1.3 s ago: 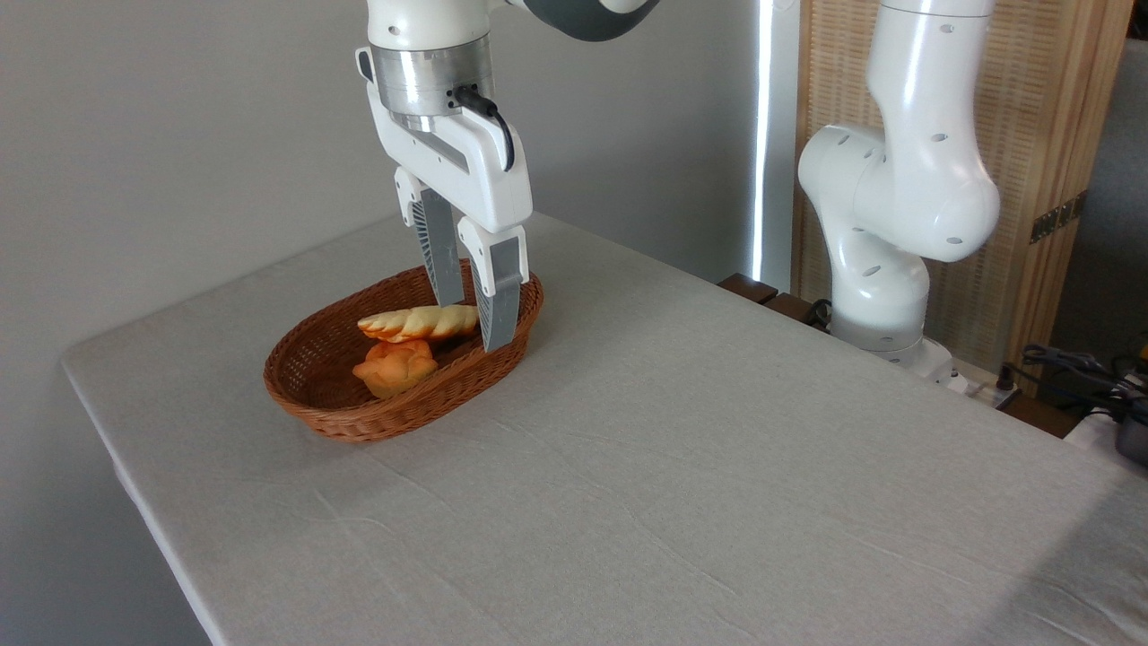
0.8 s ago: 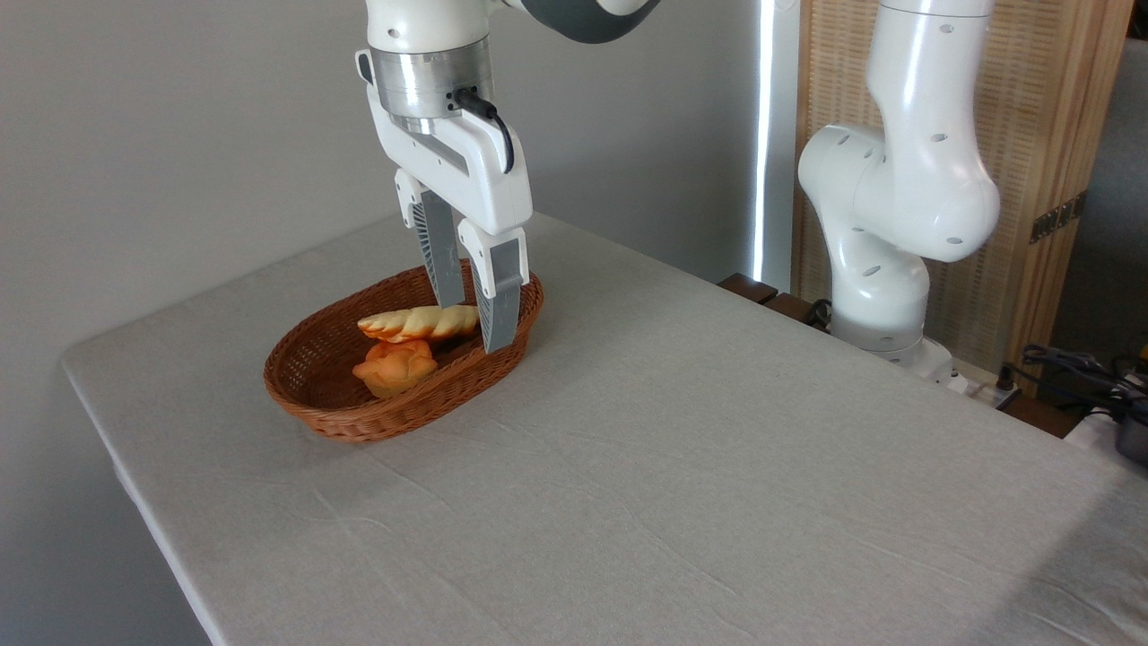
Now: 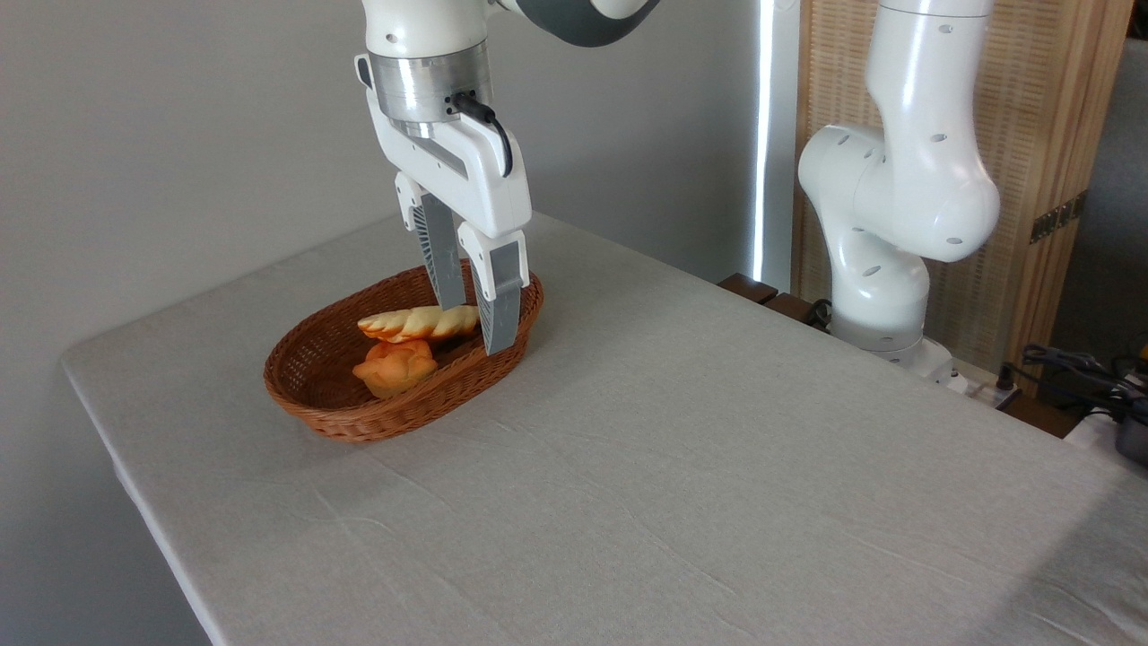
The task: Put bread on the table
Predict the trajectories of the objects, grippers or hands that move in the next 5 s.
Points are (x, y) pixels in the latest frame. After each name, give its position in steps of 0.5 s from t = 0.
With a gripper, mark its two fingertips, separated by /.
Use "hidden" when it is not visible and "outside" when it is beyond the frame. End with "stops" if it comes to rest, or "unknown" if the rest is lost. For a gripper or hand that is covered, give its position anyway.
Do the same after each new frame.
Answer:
long twisted bread roll: (423, 325) (423, 325) (423, 325) (423, 325) (423, 325) (423, 325) (423, 325) (419, 326) (414, 327) (417, 322) (424, 294)
robot gripper: (452, 309)/(500, 350) (454, 310)/(502, 352) (454, 310)/(502, 352) (454, 311)/(502, 352) (454, 312)/(502, 353) (441, 303)/(483, 342) (418, 284)/(453, 317) (404, 297)/(440, 328) (399, 326)/(439, 359) (403, 325)/(439, 356) (410, 300)/(440, 325)

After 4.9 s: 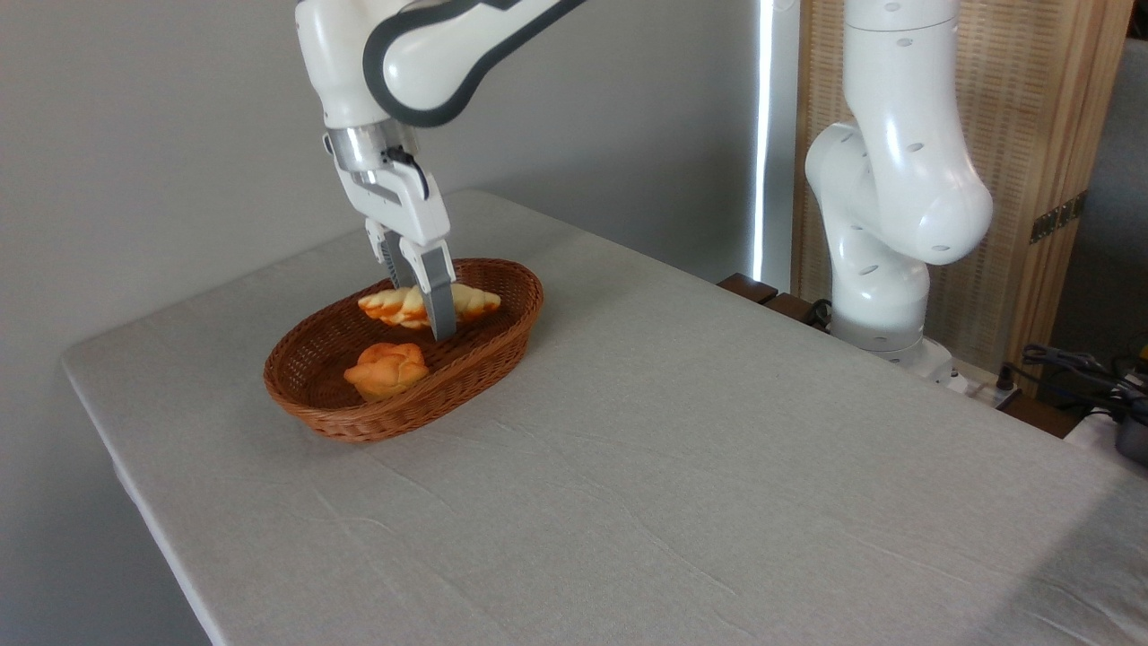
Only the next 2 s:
long twisted bread roll: (429, 305) (407, 248) (509, 357) (550, 441) (574, 492)
robot gripper: (414, 310)/(445, 337) (395, 257)/(420, 275) (497, 364)/(529, 391) (498, 381)/(539, 415) (499, 391)/(545, 429)

